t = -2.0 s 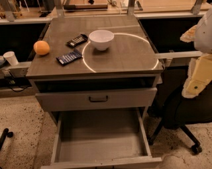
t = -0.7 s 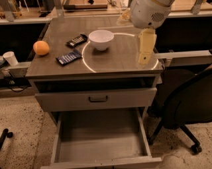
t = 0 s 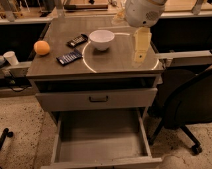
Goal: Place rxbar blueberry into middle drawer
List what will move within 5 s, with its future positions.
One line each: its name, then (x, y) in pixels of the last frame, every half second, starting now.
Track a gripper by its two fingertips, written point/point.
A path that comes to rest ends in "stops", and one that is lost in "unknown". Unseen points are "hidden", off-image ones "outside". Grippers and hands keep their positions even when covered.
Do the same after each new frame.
blue rxbar blueberry bar: (69, 57) (69, 57) (69, 57) (69, 57) (69, 57) (69, 57) (69, 57) (69, 57) (70, 61) (69, 56) (74, 52)
robot gripper with yellow fingers: (136, 66)/(112, 22) (108, 68)/(81, 27) (85, 75)/(62, 39) (83, 73)/(61, 40) (82, 71)/(61, 42) (81, 68)/(63, 43) (81, 68)/(65, 47) (80, 69)/(65, 51) (78, 66)/(69, 55) (75, 60)/(70, 52) (81, 58)/(78, 49)

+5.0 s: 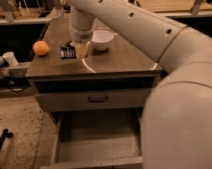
blue rxbar blueberry bar: (74, 52) (77, 60) (80, 74) (76, 83) (76, 99) (86, 102) (101, 118) (101, 113) (100, 110) (105, 111) (107, 117)
robot gripper with yellow fingers: (81, 58)/(78, 49) (83, 68)/(81, 57) (85, 81)/(83, 69) (82, 92)/(81, 79) (81, 109)/(80, 96) (91, 112)/(91, 99) (106, 127)/(105, 112) (105, 122)/(105, 107) (103, 119)/(104, 104) (108, 119)/(109, 106) (109, 125)/(110, 113)

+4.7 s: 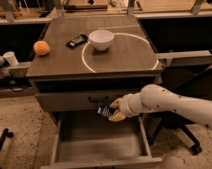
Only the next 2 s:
blue rxbar blueberry bar: (107, 111) (107, 121) (106, 130) (106, 131) (107, 128)
robot gripper with yellow fingers: (110, 119)/(111, 106) (109, 128)/(110, 116) (108, 137)/(109, 125) (107, 137)/(108, 126) (107, 135)/(109, 124)

